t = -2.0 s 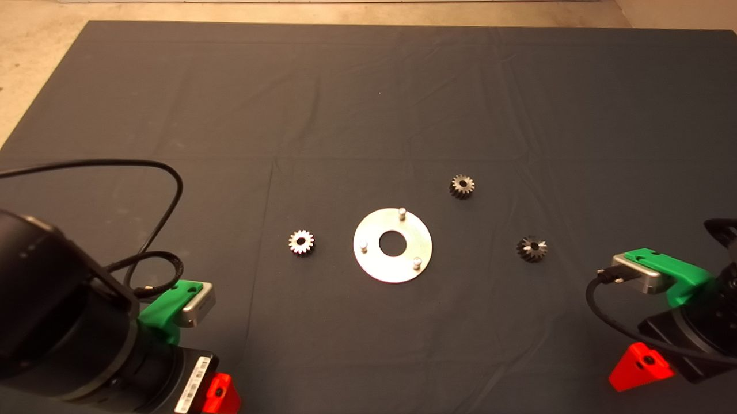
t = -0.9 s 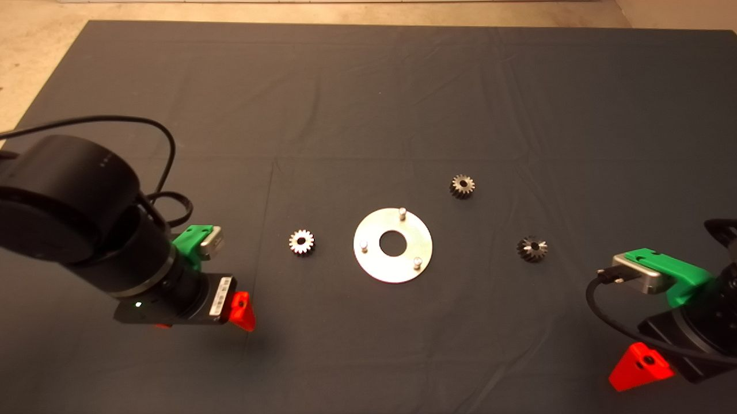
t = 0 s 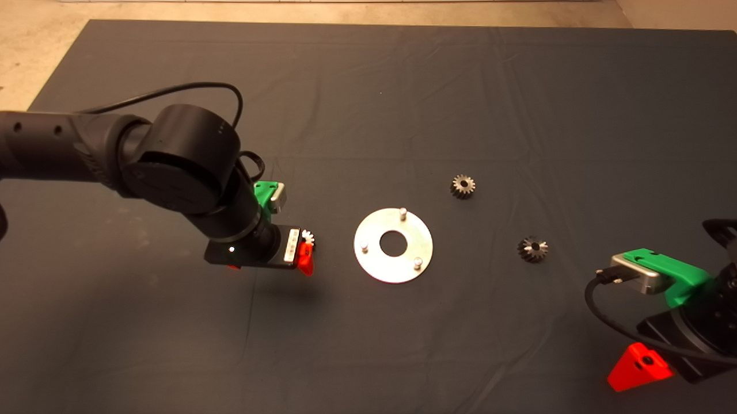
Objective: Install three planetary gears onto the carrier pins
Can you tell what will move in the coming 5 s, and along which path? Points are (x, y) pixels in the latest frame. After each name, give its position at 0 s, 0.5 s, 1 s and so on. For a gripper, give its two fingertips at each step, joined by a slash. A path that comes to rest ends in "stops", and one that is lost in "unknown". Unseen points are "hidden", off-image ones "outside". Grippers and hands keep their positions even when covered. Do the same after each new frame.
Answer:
robot's left gripper: (245, 271)/(306, 271) (251, 252)/(309, 251) (253, 255)/(308, 252) (269, 247)/(323, 245) (267, 240)/(320, 237) (268, 239)/(320, 237) (269, 246)/(319, 244) (271, 243)/(318, 242) (274, 242)/(316, 241) (281, 246)/(319, 246) (281, 248)/(319, 247)

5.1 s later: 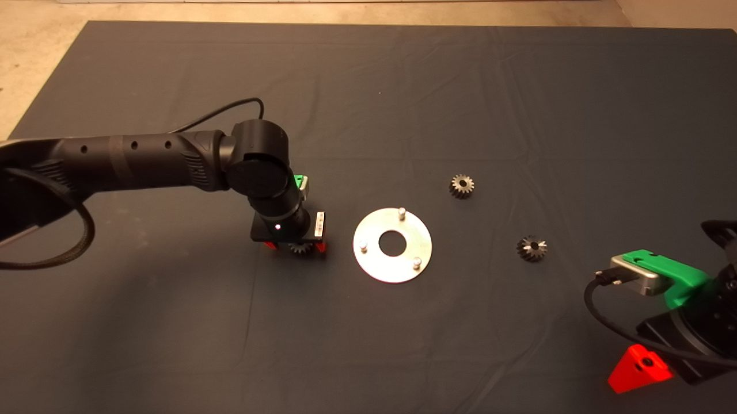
robot's left gripper: (281, 248)/(319, 247) (282, 247)/(317, 246) (282, 246)/(315, 245) (282, 244)/(315, 244) (283, 231)/(313, 231) (284, 231)/(314, 231) (284, 232)/(314, 232) (283, 235)/(313, 235) (283, 239)/(313, 239) (288, 246)/(318, 247) (289, 246)/(316, 247)

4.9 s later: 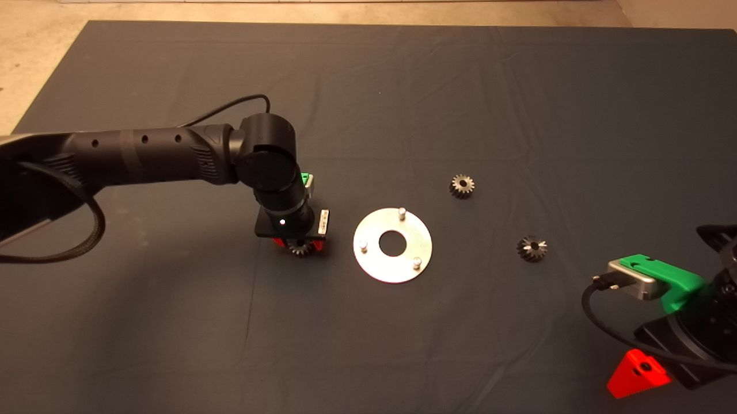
small metal gear: (302, 243) (301, 243) (299, 244) (299, 244) (298, 241) (318, 240) (341, 242) (353, 243) (358, 240) stops
robot's left gripper: (289, 246)/(317, 247) (291, 246)/(314, 247) (293, 246)/(312, 246) (294, 246)/(311, 246) (291, 247)/(309, 247) (316, 237)/(334, 239) (339, 245)/(358, 247) (348, 245)/(367, 247) (351, 240)/(370, 241) stops

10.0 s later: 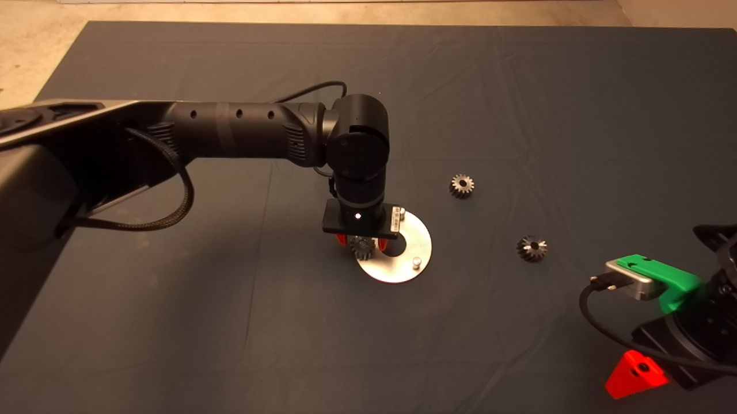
robot's left gripper: (352, 245)/(379, 247) (347, 249)/(382, 252) (320, 244)/(365, 249) (214, 303)/(275, 307) (186, 333)/(260, 336) (184, 336)/(258, 338) (182, 339)/(257, 341) (182, 340)/(257, 342) (181, 342)/(256, 344) stops
robot's right gripper: (617, 391)/(682, 368) (617, 391)/(682, 368) (617, 391)/(682, 367) (598, 346)/(642, 313) (573, 301)/(600, 264) (563, 275)/(584, 234) (560, 276)/(576, 236) (558, 276)/(568, 233) (554, 274)/(560, 230) (552, 275)/(558, 230) (551, 278)/(556, 236)

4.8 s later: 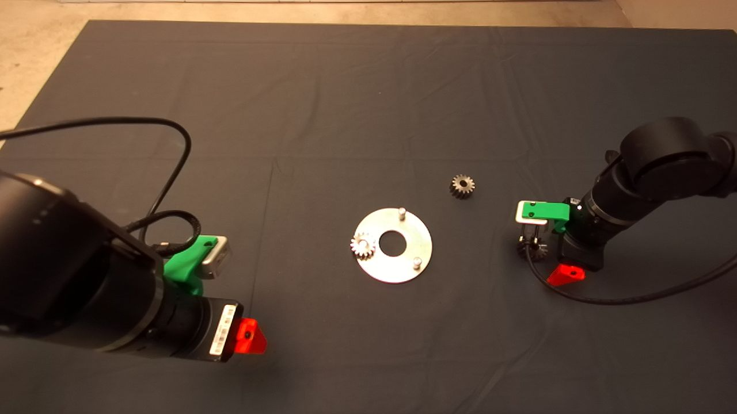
small metal gear: (532, 248) (532, 248) (532, 248) (532, 248) (532, 248) (532, 248) (531, 248) (531, 248) (531, 248) (529, 250) (517, 237)
robot's left gripper: (179, 345)/(255, 348) (178, 345)/(254, 348) (178, 347)/(253, 350) (177, 348)/(253, 351) (177, 348)/(253, 351) (177, 348)/(253, 351) (177, 348)/(253, 351) (177, 348)/(253, 351) (175, 352)/(251, 356) (175, 353)/(251, 357) (172, 357)/(249, 362)
robot's right gripper: (552, 278)/(557, 234) (545, 276)/(549, 238) (537, 271)/(541, 237) (536, 263)/(541, 234) (536, 261)/(540, 236) (536, 261)/(540, 236) (535, 262)/(539, 240) (535, 263)/(538, 244) (535, 262)/(538, 245) (535, 262)/(538, 246) (529, 242)/(534, 226)

